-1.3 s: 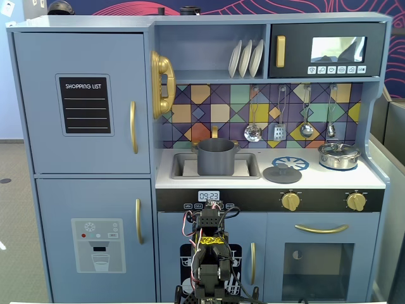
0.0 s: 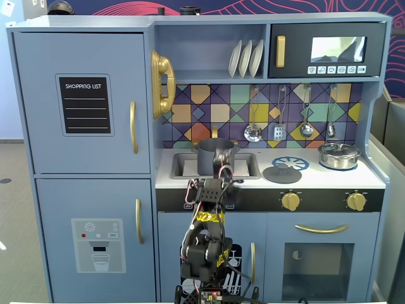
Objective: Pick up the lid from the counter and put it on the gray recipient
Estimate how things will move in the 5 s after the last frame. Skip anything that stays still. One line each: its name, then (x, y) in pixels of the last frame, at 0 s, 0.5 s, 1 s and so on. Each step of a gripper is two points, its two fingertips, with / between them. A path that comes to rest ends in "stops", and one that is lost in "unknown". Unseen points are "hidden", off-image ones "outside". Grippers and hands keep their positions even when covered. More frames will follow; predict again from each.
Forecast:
gray pot lid: (282, 174) (282, 174) (282, 174) (282, 174) (282, 174) (286, 174) (288, 172) (281, 156) (251, 134) (225, 133) (219, 140)
black robot gripper: (221, 174)/(226, 174) (247, 160)/(275, 165) (261, 167)/(284, 171) (269, 167)/(290, 171) (277, 168)/(296, 172) (282, 168)/(295, 170) (284, 165)/(291, 167) (276, 150)/(284, 151) (246, 128)/(254, 129) (221, 127)/(228, 127) (214, 134)/(222, 134)

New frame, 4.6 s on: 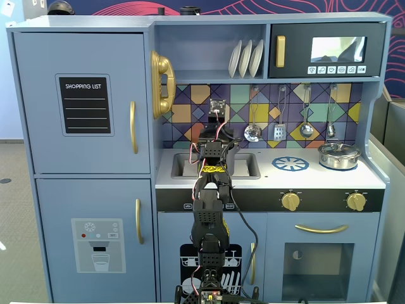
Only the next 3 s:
gray pot lid: (220, 134) (218, 141) stops
black robot gripper: (216, 128)/(223, 128) (214, 136)/(221, 136) (213, 137)/(224, 138) (217, 137)/(233, 139) (211, 165)/(222, 165) (214, 204)/(219, 204) (212, 217)/(216, 217)

